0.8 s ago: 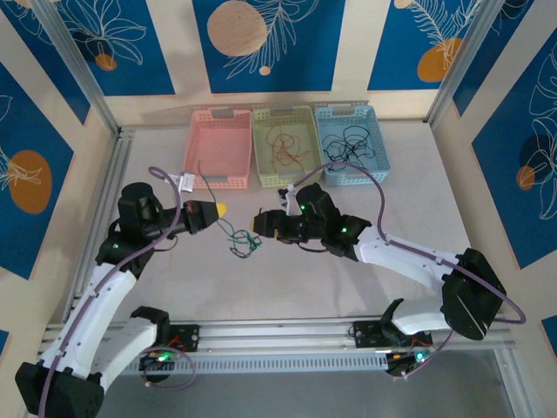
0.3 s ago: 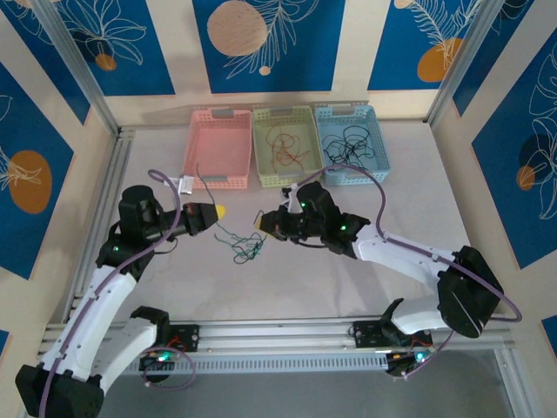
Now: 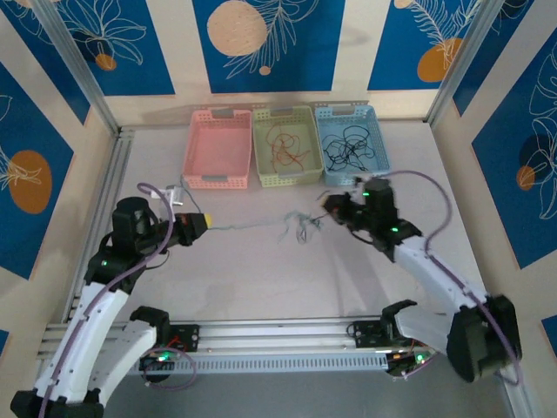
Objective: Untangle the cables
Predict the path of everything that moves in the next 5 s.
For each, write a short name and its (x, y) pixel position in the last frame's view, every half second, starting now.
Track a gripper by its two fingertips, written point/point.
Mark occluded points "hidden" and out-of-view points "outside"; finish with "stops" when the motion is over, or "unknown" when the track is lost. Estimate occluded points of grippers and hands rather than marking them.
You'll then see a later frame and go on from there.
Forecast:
long green cable: (244, 223) (233, 225) (231, 206) (200, 144) (202, 121) (211, 150) (211, 153) stops
short green cable: (309, 222) (362, 229) (353, 234) (348, 237) (344, 240) (344, 240) (343, 240) (343, 238) (329, 236) (308, 249) (303, 255)
black cable: (306, 224) (358, 231) (349, 235) (345, 238) (341, 242) (340, 243) (339, 243) (339, 240) (327, 239) (306, 255) (301, 259)
robot's left gripper: (209, 217)/(209, 217) (198, 219)/(198, 219) (197, 194)/(198, 193) (175, 130)/(176, 129) (173, 109)/(174, 109) (202, 142)/(203, 142) (213, 143)/(222, 144) (182, 127)/(210, 127) (215, 189)/(237, 193) (273, 233)/(287, 239) (286, 245)/(298, 248)
robot's right gripper: (322, 203)/(322, 204) (376, 221)/(376, 222) (365, 225)/(365, 225) (360, 226)/(361, 226) (355, 230)/(355, 230) (355, 230)/(355, 230) (354, 230)/(355, 230) (354, 226)/(355, 227) (343, 219)/(343, 220) (305, 232)/(306, 232) (301, 235)/(301, 235)

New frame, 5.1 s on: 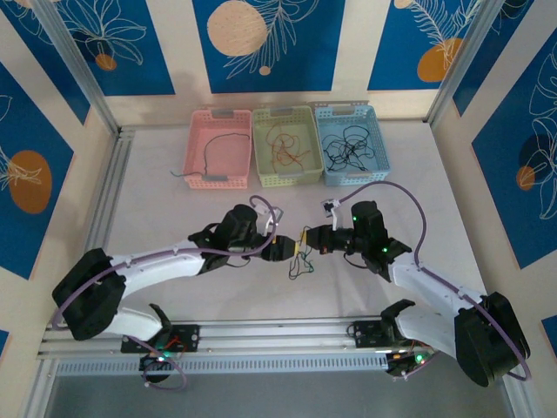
short green cable: (303, 255) (246, 219) (205, 187) (211, 155) (205, 161) stops
black cable: (301, 259) (324, 243) (341, 232) (337, 236) (334, 227) (339, 191) (343, 155) (345, 141) stops
robot's left gripper: (287, 246)/(298, 248) (282, 244)/(283, 244) (180, 199)/(181, 199) (196, 145)/(197, 144) (192, 147)/(211, 143) (182, 202)/(208, 197) (161, 213)/(192, 207) (153, 215)/(187, 213) (165, 207)/(195, 209) (167, 195)/(197, 198) (168, 195)/(197, 198)
robot's right gripper: (301, 235)/(301, 235) (304, 234)/(304, 234) (359, 223)/(359, 223) (356, 224)/(356, 224) (351, 220)/(351, 221) (370, 145)/(370, 145) (368, 136)/(379, 147) (376, 214)/(392, 218) (365, 207)/(378, 209) (357, 190)/(386, 192) (357, 191)/(385, 193)

